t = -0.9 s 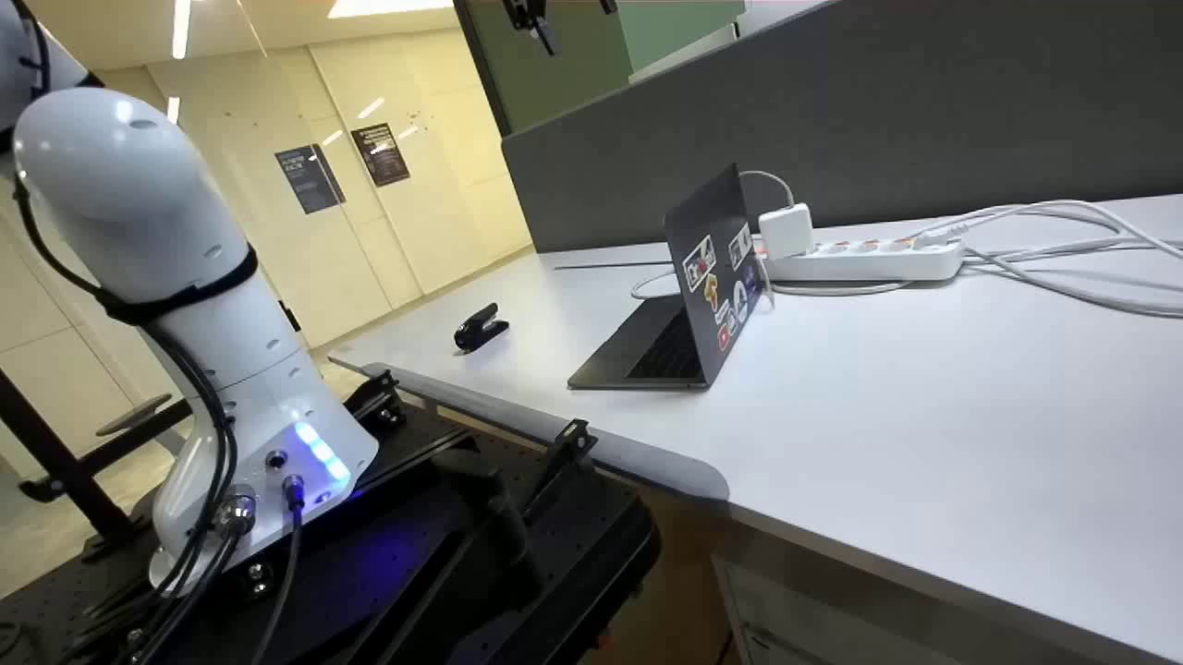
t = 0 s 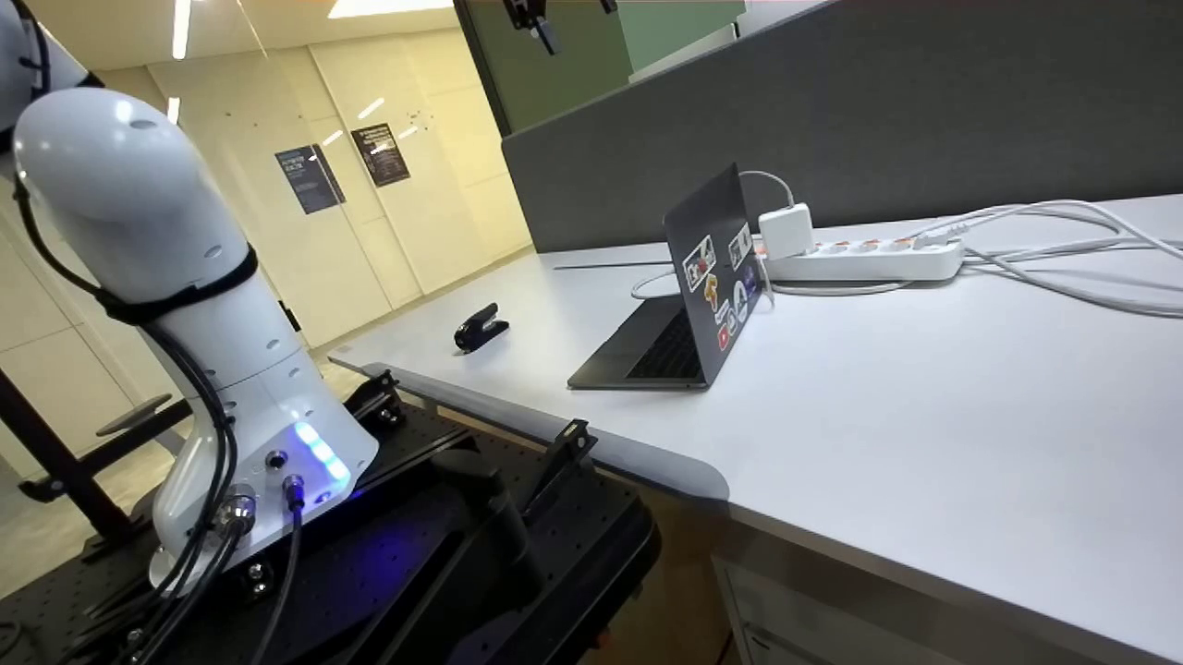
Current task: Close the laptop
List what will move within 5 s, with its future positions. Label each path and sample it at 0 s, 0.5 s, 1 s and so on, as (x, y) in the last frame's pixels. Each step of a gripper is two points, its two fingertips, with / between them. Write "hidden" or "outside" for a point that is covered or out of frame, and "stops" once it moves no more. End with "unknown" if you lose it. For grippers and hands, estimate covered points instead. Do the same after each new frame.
gripper: (611, 11)/(559, 50) (644, 18)/(593, 55) (698, 63)/(652, 83) (703, 86)/(662, 98) (720, 120)/(696, 116) (717, 173)/(716, 152) (714, 180)/(719, 155) (688, 194)/(711, 162) (680, 196)/(714, 163) (679, 191)/(715, 159) (706, 181)/(747, 149)

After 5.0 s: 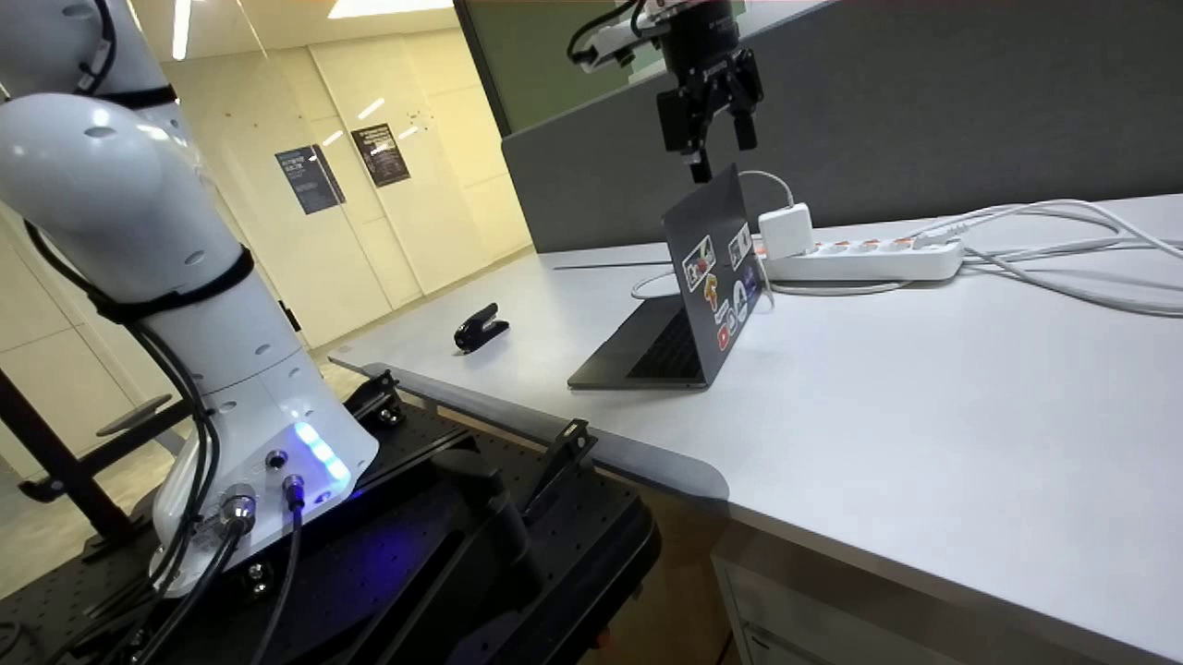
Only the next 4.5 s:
gray laptop with stickers: (688, 307) (686, 307) (685, 307) (683, 308) (676, 313) (670, 319) (665, 328) (665, 336) stops
gripper: (706, 181)/(747, 149) (720, 198)/(754, 170) (709, 202)/(732, 177) (701, 211)/(717, 188) (678, 233)/(690, 209) (648, 257)/(660, 233) (634, 287)/(650, 261) (622, 317)/(639, 291) (618, 335)/(635, 309) (630, 306)/(647, 277)

